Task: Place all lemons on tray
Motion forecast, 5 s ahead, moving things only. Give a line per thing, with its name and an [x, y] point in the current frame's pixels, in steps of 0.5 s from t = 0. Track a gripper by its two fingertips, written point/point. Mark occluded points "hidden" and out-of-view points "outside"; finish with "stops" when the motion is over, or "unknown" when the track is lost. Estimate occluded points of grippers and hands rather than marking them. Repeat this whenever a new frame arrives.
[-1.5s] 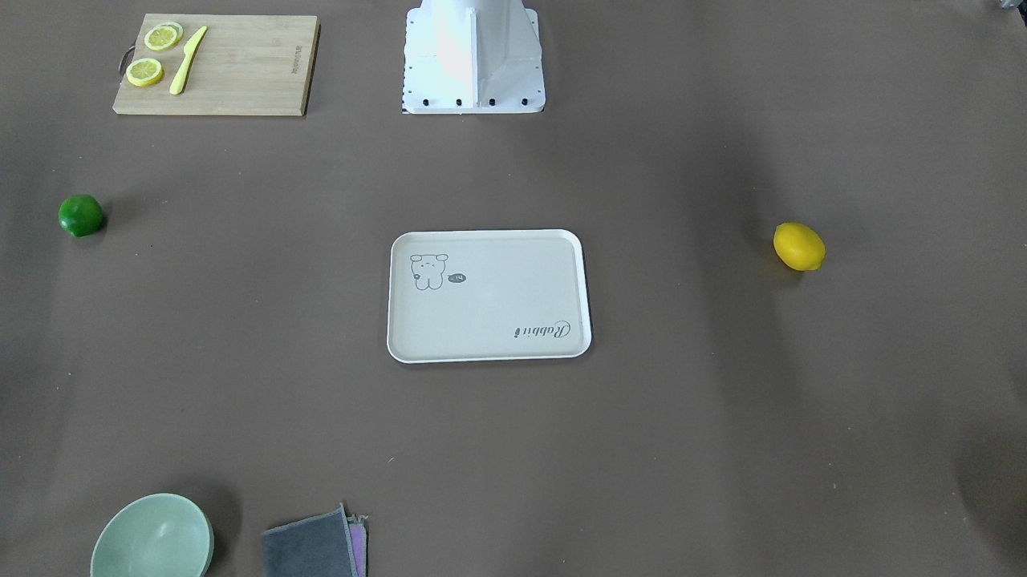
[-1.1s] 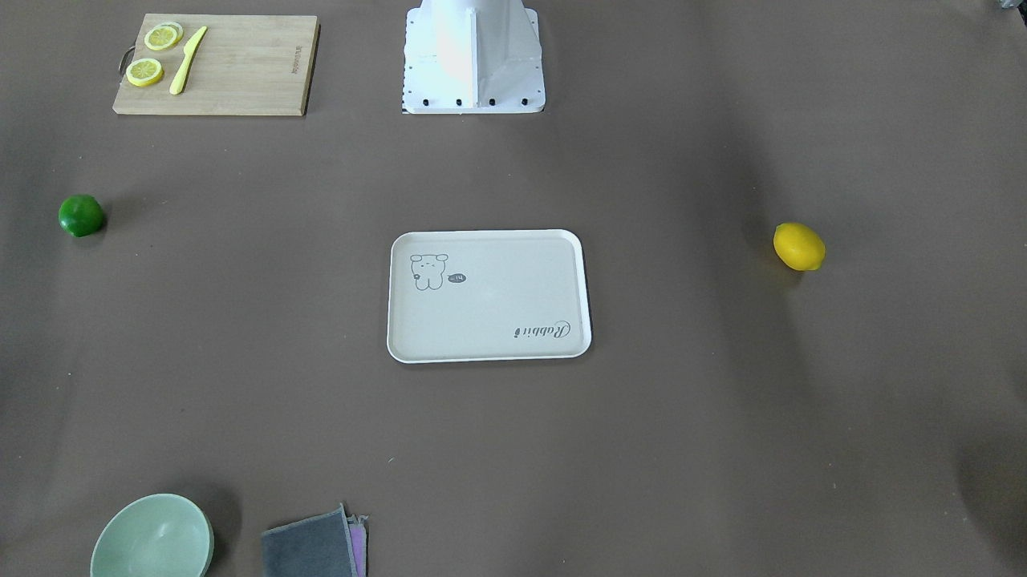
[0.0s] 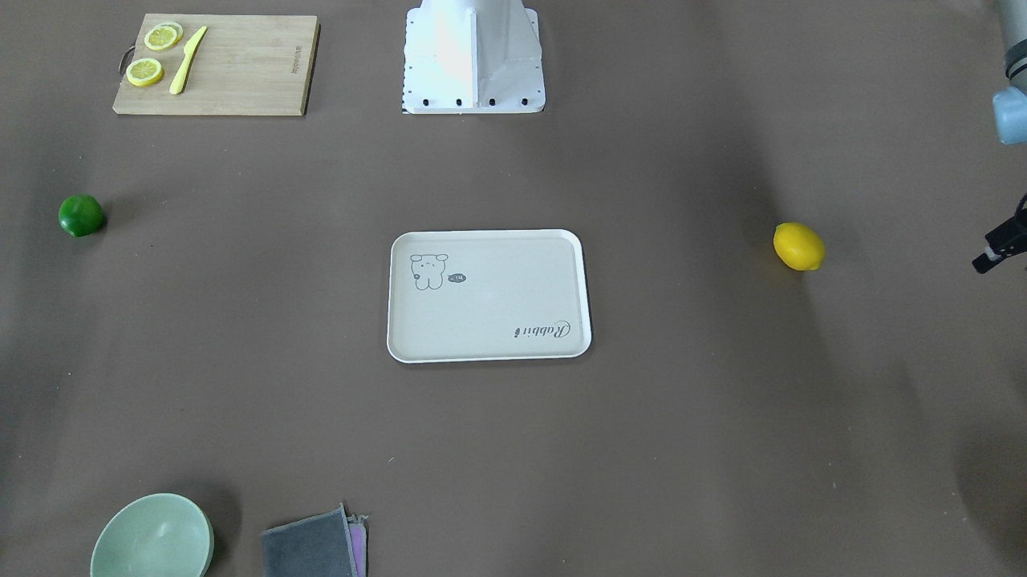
yellow lemon: [799, 247] [797, 245] [795, 242] [789, 239] [775, 231] [775, 231] [775, 231] [775, 231] [774, 230] [766, 226] [758, 221]
robot's left gripper: outside/[981, 270] [920, 280]/[875, 279] [842, 273]/[799, 275] [811, 242]/[767, 245] [810, 224]/[763, 229] [829, 219]/[778, 227] [825, 221]/[779, 237] [818, 232]/[775, 249] [801, 225]/[759, 241] [787, 221]/[747, 236] [769, 218]/[739, 228]
robot's right gripper: outside [22, 294]/outside [32, 293]/outside [33, 293]/outside [37, 291]/outside [40, 290]/outside stops

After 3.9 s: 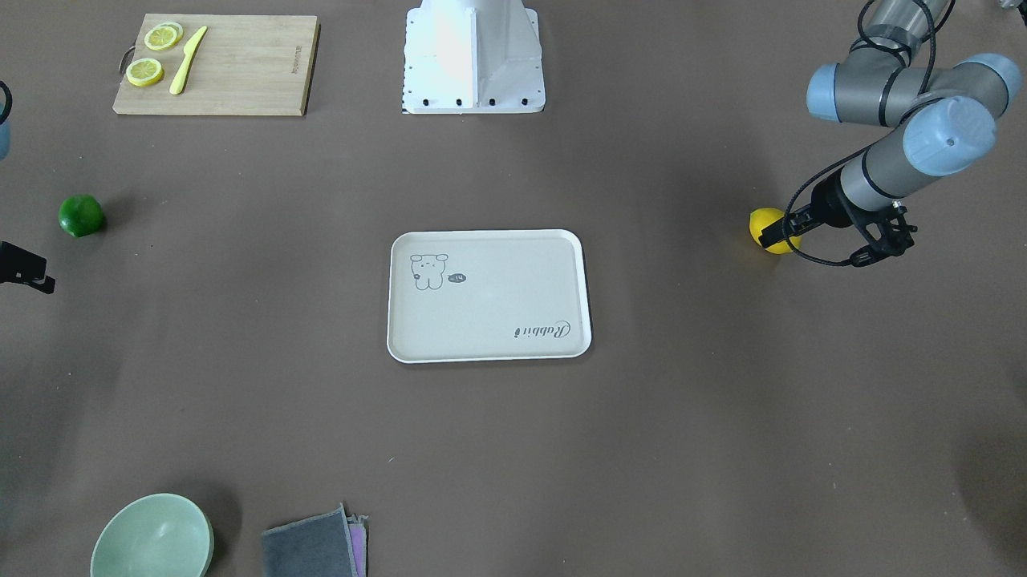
yellow lemon: [775, 231] [767, 226] [760, 222] [723, 227] [656, 241] [589, 256] [576, 257] [563, 258] [556, 258] stops
robot's left gripper: [804, 227]/[763, 243] [789, 221]/[748, 236] [773, 220]/[742, 230] [736, 215]/[705, 221] [654, 240]/[620, 244] [596, 247]/[561, 250] [573, 244]/[537, 248] [577, 246]/[527, 251] [641, 290]/[590, 297] [752, 321]/[700, 321] [765, 319]/[714, 318]
robot's right gripper: [45, 290]/outside [46, 290]/outside [47, 290]/outside [51, 290]/outside [65, 289]/[2, 298] [69, 288]/[7, 298] [72, 288]/[9, 297] [75, 289]/[13, 299] [92, 293]/[30, 301] [107, 271]/[44, 281] [71, 213]/[7, 224]

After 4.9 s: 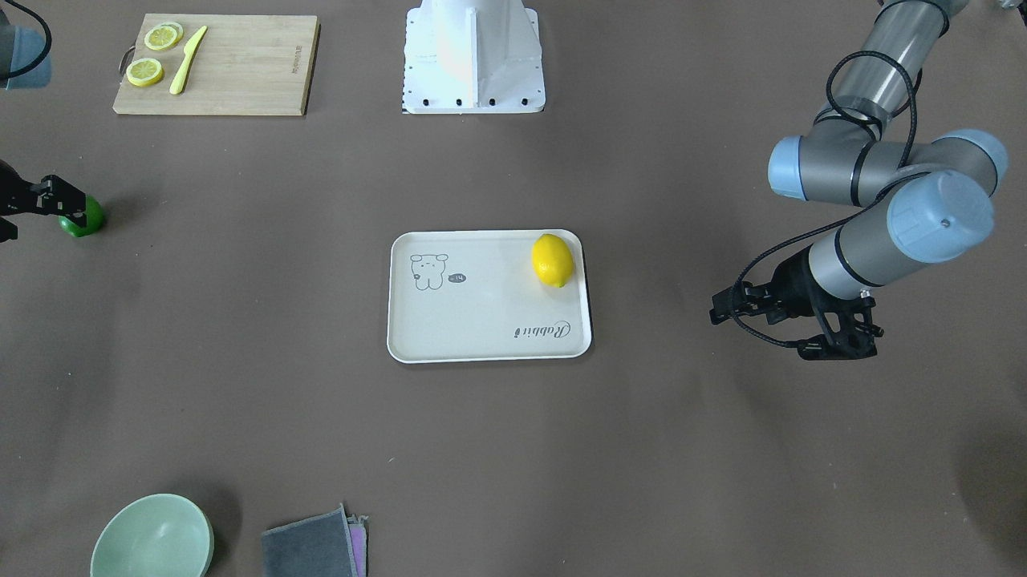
green lime: [82, 215] [82, 215] [82, 215] [95, 218] [157, 231] [219, 245] [302, 262] [417, 282] [449, 289] stops
robot's right gripper: [76, 223]/[12, 235] [71, 199]/[8, 209] [90, 196]/[29, 207] [100, 202]/[45, 213] [113, 211]/[80, 217] [200, 239]/[167, 244] [344, 250]/[310, 252] [454, 280]/[421, 282] [474, 281]/[427, 284] [476, 288]/[417, 291] [373, 326]/[309, 333]

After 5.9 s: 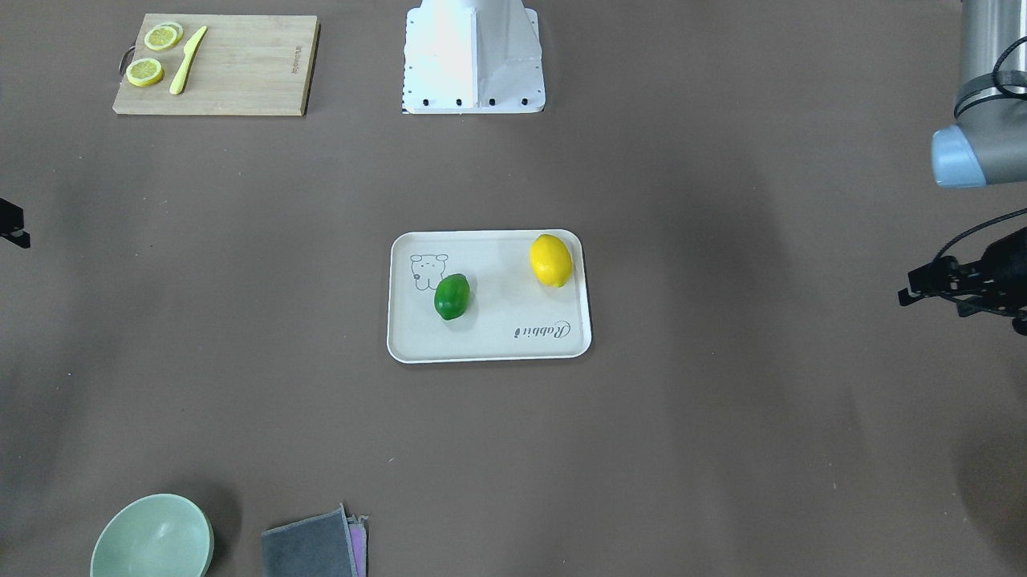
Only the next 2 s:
robot's left gripper: [956, 311]/[901, 301] outside outside outside outside
robot's right gripper: [18, 244]/outside outside outside stops

